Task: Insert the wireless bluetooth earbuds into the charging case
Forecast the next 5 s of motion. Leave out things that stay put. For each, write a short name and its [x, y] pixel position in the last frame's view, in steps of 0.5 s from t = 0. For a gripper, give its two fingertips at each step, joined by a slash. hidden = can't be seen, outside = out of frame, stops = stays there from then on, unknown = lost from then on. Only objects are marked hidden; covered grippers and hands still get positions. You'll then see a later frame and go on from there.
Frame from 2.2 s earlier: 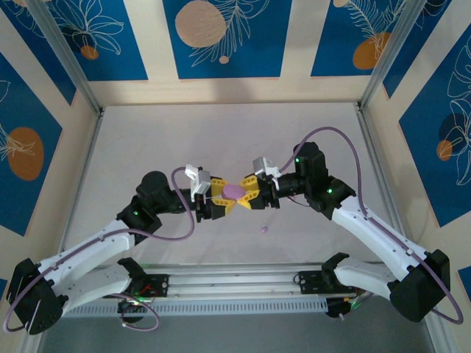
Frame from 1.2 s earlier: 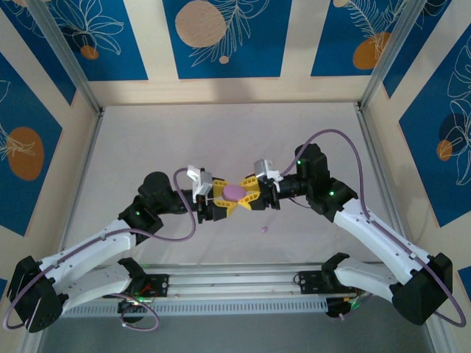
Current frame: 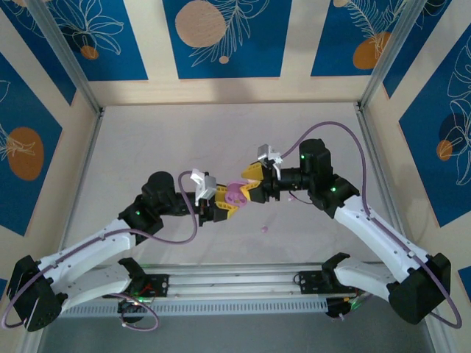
purple charging case: [236, 193] [231, 189] [226, 184] [222, 181] stops
purple earbud: [291, 199] hidden hidden hidden [291, 199] [289, 198] [283, 195] [282, 194] stops
robot's left gripper: [236, 198]/[238, 207] [233, 192]/[236, 200] [225, 185]/[228, 193] stops
robot's right gripper: [241, 188]/[242, 175] [248, 172]/[256, 157] [277, 192]/[287, 196] [289, 204]/[297, 209] [290, 192]/[297, 197] [287, 193]/[294, 197] [280, 189]/[287, 193] [279, 186]/[288, 190] [278, 188]/[285, 191] stops

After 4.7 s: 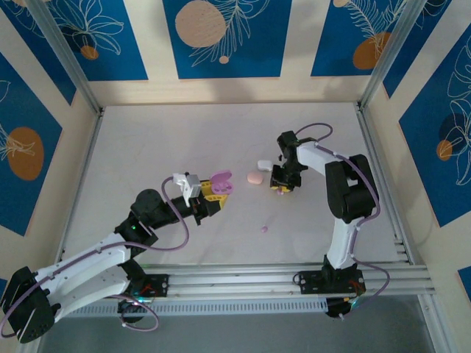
purple earbud: [280, 191] [280, 192] [280, 193] [280, 194] [280, 194] [280, 194] [281, 194] [279, 190] [273, 178] [269, 168] [266, 168]
robot's right gripper: [274, 188]/[281, 189] [276, 189]/[282, 190] [275, 190]/[281, 191] [276, 193]/[281, 193] [275, 192]/[282, 193] [276, 192]/[283, 192] [277, 191]/[282, 192] [275, 189]/[279, 190] [269, 172]/[273, 173] [268, 161]/[271, 162] [262, 159]/[265, 160]

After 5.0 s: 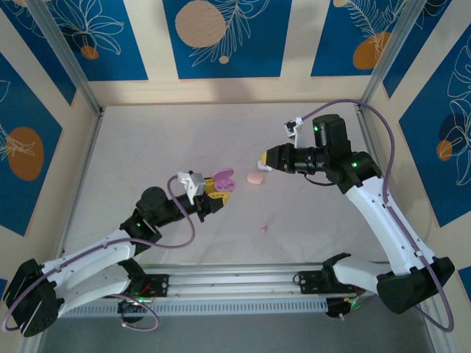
purple earbud: [266, 168] [253, 173] [242, 178] [240, 177] [238, 177] [236, 177] [231, 178] [231, 182] stops
robot's right gripper: [262, 159]/[265, 159] [251, 163]/[253, 163] [240, 169]/[240, 171] [232, 170]/[233, 173] [235, 169]/[236, 171] [233, 170]/[234, 171] [228, 173]/[230, 174] [230, 176]/[232, 176] stops

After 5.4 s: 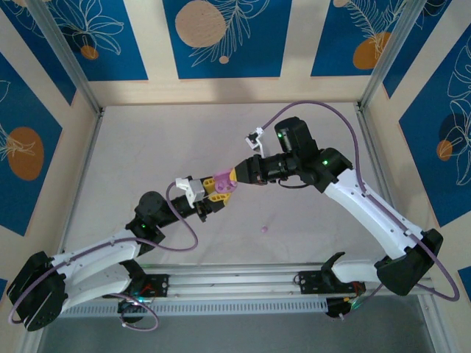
robot's right gripper: [231, 177]/[234, 177] [231, 175]/[233, 175] [222, 180]/[224, 180] [229, 173]/[231, 174] [229, 170]/[230, 173] [231, 175]/[233, 176] [231, 179]/[233, 179] [232, 179]/[234, 179] [230, 179]/[235, 178] [233, 178]/[239, 177] [264, 174]/[272, 176]

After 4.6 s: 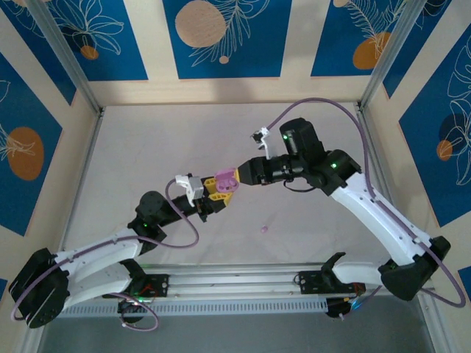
purple earbud: [264, 229] [264, 229] [264, 229] [263, 229] [258, 228] [256, 226] [257, 226] [257, 226] [258, 226] [255, 200] [245, 183]
robot's right gripper: [235, 176]/[243, 174] [267, 186]/[275, 190] [262, 227]/[272, 231] [258, 227]/[267, 230] [249, 228]/[258, 231] [248, 216]/[258, 217] [250, 223]/[258, 221] [253, 224]/[260, 222] [255, 225]/[259, 224] [253, 189]/[257, 189] [240, 175]/[243, 177]

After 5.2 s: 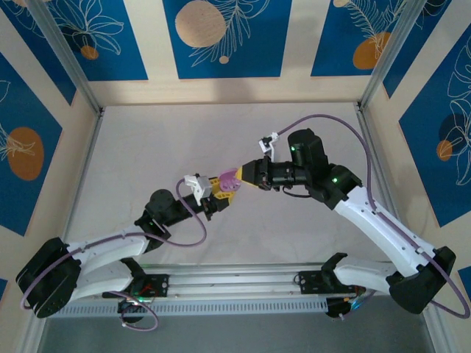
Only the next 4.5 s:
purple earbud: [239, 182] [229, 185] [226, 185] [226, 186] [226, 187] [226, 187] [226, 187] [227, 187] [227, 186] hidden
robot's right gripper: [236, 176]/[239, 177] [226, 180]/[229, 182] [224, 179]/[228, 180] [223, 180]/[227, 182] [223, 181]/[230, 182] [224, 181]/[230, 183] [227, 182]/[234, 183] [240, 156]/[252, 160] [231, 170]/[242, 174] [233, 181]/[238, 187]

